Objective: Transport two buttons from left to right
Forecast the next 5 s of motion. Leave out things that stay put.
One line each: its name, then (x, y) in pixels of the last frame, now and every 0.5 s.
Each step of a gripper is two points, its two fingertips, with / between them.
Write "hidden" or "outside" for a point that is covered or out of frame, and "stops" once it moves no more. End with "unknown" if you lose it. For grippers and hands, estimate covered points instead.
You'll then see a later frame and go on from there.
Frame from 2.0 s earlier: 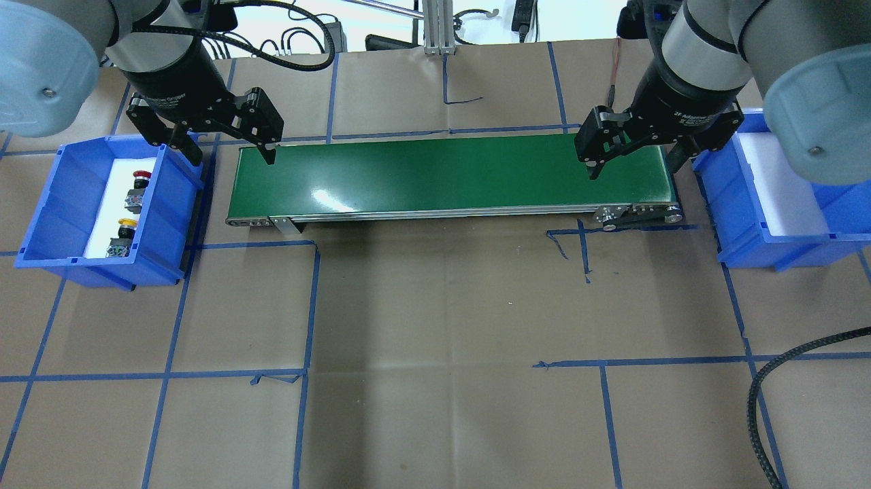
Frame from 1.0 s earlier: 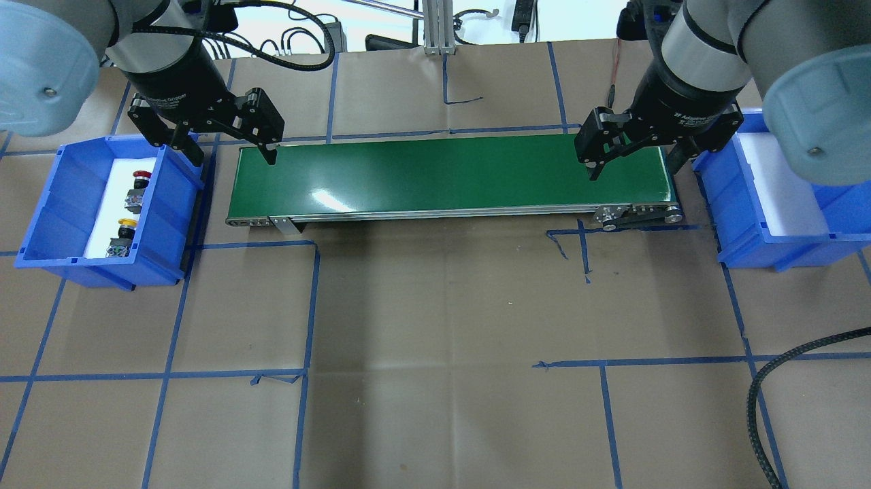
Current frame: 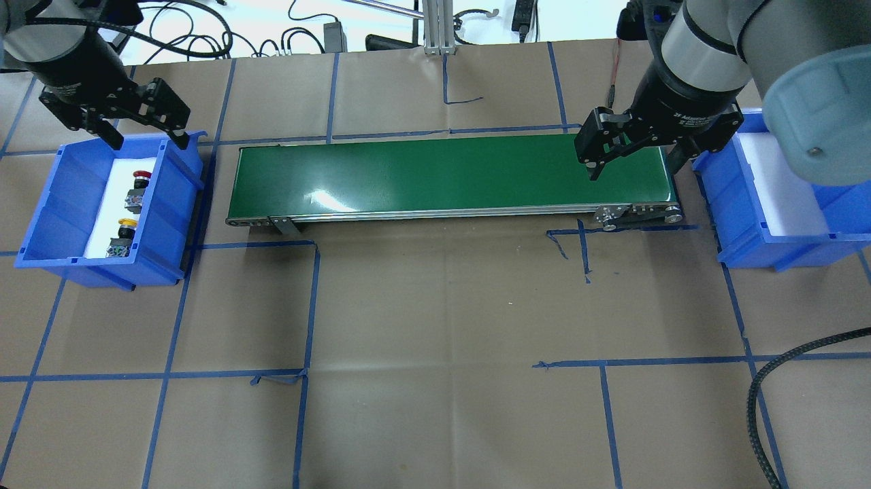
yellow-capped push button: (122, 238) (122, 238) (122, 238) (122, 238) (122, 238) (122, 238) (122, 238) (122, 238) (117, 234) (89, 213) (83, 184)
robot's left gripper: (123, 147)/(184, 146) (55, 160)/(110, 160) (42, 173)/(94, 173) (56, 198)/(106, 199) (65, 219)/(113, 218) (76, 231)/(123, 230) (101, 241)/(146, 240) (108, 244)/(150, 243) (117, 242)/(138, 242) (92, 222)/(113, 222) (68, 189)/(90, 188)

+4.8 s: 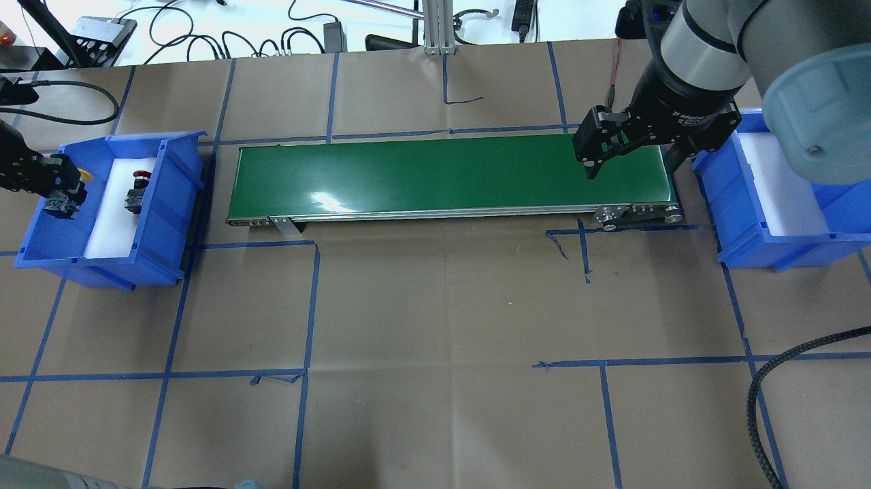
yellow-capped push button: (67, 193) (113, 166) (197, 152) (269, 155) (304, 164) (307, 169) (310, 174) (320, 176) (332, 177) (345, 175) (357, 175)
robot's left gripper: (65, 200)/(88, 199) (103, 171)/(126, 169) (188, 153)/(212, 149) (265, 156)/(288, 152) (298, 167)/(320, 163) (301, 172)/(322, 168) (302, 178)/(323, 174) (285, 170)/(331, 160) (270, 144)/(321, 134) (237, 117)/(291, 107) (167, 112)/(220, 107)

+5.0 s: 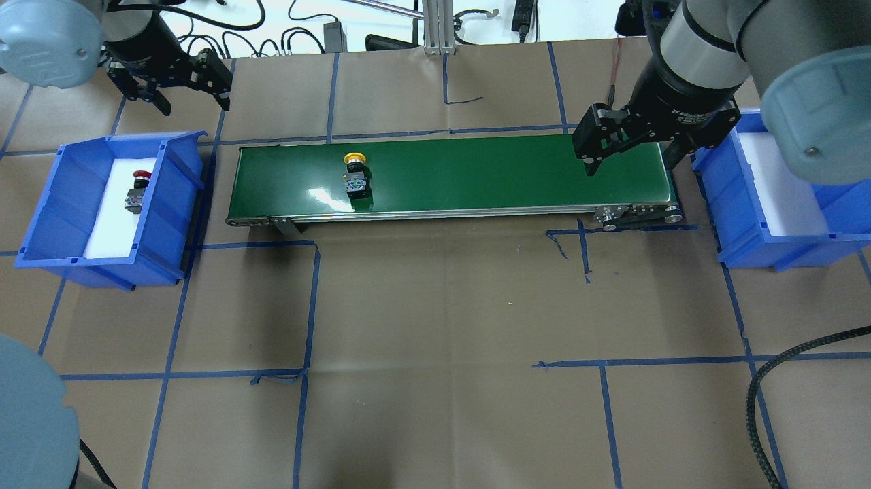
yellow-capped push button: (357, 175) (369, 175) (381, 175) (394, 174) (406, 174) (419, 173) (432, 173) (443, 173) (456, 171) (469, 171) (482, 170)
red-capped push button: (137, 192) (137, 192) (137, 192) (137, 192) (137, 192) (137, 192) (137, 192) (137, 192) (129, 186) (99, 167) (81, 152)
robot's left gripper: (172, 112)/(226, 107) (85, 125)/(136, 126) (62, 147)/(110, 149) (75, 154)/(121, 155) (93, 162)/(138, 164) (113, 178)/(156, 179) (119, 184)/(161, 185) (126, 187)/(160, 187) (131, 180)/(146, 180) (102, 160)/(118, 161) (77, 142)/(94, 142)
robot's right gripper: (591, 169)/(663, 164) (591, 167)/(663, 162) (591, 167)/(663, 162) (592, 167)/(664, 162) (591, 168)/(663, 163) (591, 168)/(662, 164) (590, 169)/(661, 164) (589, 170)/(659, 165) (588, 169)/(659, 165) (589, 169)/(659, 165) (584, 147)/(652, 142)

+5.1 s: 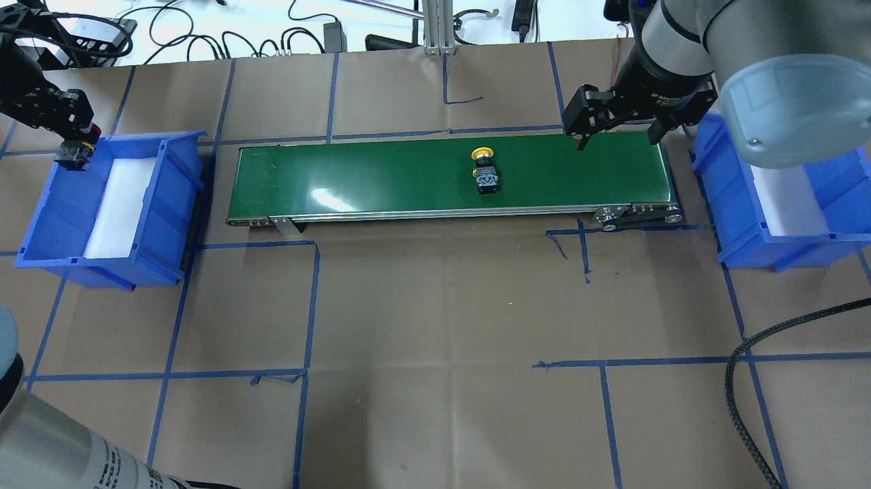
yellow-capped push button: (485, 170) (498, 170) (512, 168) (525, 168) (539, 168) (552, 168) (566, 168) (574, 167) (629, 137) (746, 112) (806, 149)
red-capped push button: (78, 148) (136, 134) (215, 136) (260, 156) (279, 178) (288, 182) (297, 183) (309, 182) (321, 182) (334, 182) (347, 182)
robot's left gripper: (79, 140)/(97, 140) (135, 126)/(153, 125) (212, 125)/(231, 123) (260, 148)/(278, 145) (275, 171)/(292, 169) (278, 176)/(294, 174) (264, 167)/(302, 161) (246, 141)/(296, 133) (224, 120)/(280, 113) (211, 130)/(274, 123) (213, 141)/(278, 135)
robot's right gripper: (581, 144)/(648, 139) (571, 138)/(633, 134) (563, 147)/(621, 143) (555, 145)/(610, 142) (549, 158)/(600, 156) (547, 156)/(597, 154) (543, 165)/(592, 163) (555, 172)/(588, 170) (607, 143)/(629, 142) (725, 113)/(749, 110) (804, 146)/(826, 141)

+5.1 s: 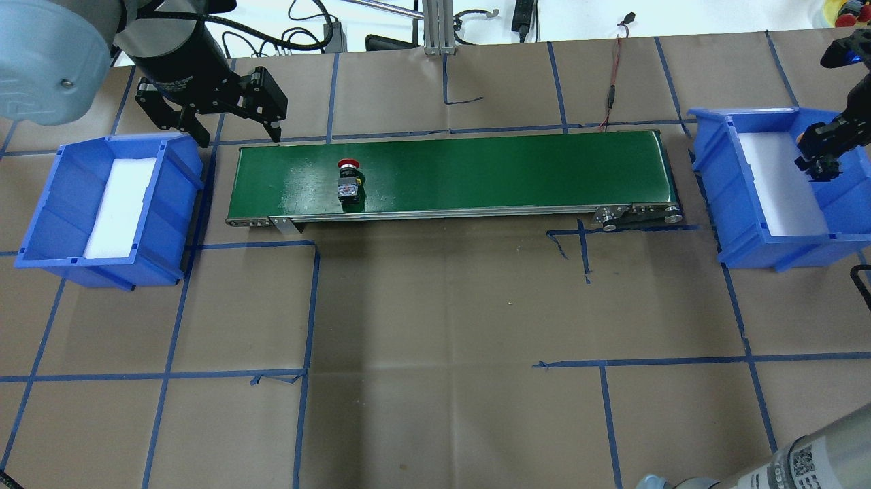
yellow-capped push button: (819, 159) (803, 180) (787, 200) (777, 213) stops
red-capped push button: (350, 182) (362, 181) (375, 181) (387, 180) (398, 179) (410, 178) (423, 178) (435, 177) (448, 177) (461, 176) (473, 175)
robot's right gripper: (804, 161)/(825, 156) (779, 201)/(799, 197) (765, 221)/(784, 216) (760, 219)/(797, 210) (783, 193)/(831, 182) (806, 135)/(866, 131) (703, 92)/(770, 94) (630, 96)/(698, 99) (626, 99)/(694, 103) (625, 106)/(693, 110) (625, 112)/(693, 115)

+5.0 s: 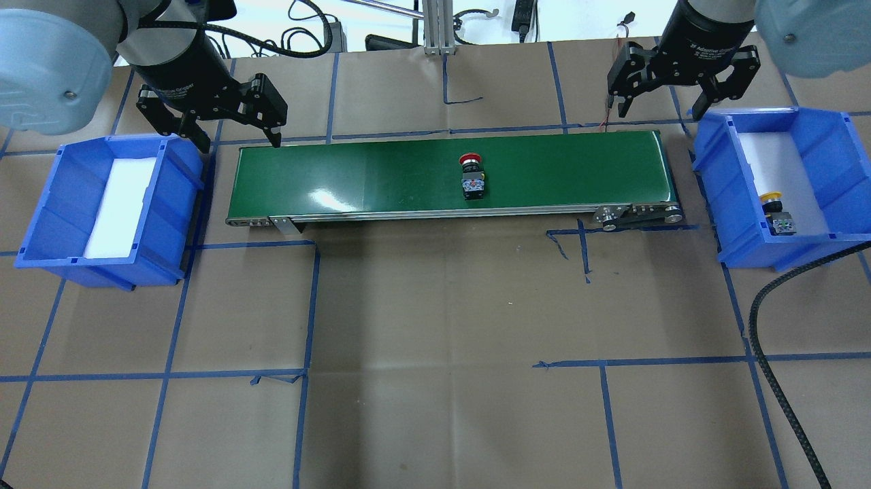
red-capped push button: (472, 175) (486, 175) (498, 174) (511, 174) (524, 174) (537, 174) (551, 174) (566, 173) (621, 155) (694, 130) (768, 105)
robot's right gripper: (625, 112)/(693, 115) (624, 114)/(692, 117) (622, 118)/(689, 121) (610, 134)/(674, 138) (580, 137)/(637, 140) (550, 142)/(602, 140) (548, 152)/(598, 149) (546, 167)/(594, 166) (555, 176)/(593, 175) (613, 168)/(636, 164) (726, 112)/(755, 107)

